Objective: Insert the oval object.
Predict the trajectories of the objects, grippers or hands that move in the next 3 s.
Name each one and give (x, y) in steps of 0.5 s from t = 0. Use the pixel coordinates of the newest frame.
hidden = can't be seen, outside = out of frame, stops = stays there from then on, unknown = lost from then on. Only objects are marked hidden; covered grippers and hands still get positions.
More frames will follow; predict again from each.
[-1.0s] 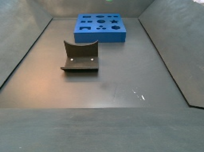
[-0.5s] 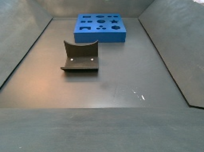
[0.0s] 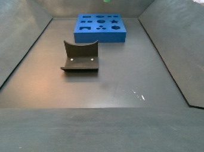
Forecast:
green oval peg: (107, 1) (107, 3) (109, 5) (108, 7) (104, 7) (101, 8) (100, 8)

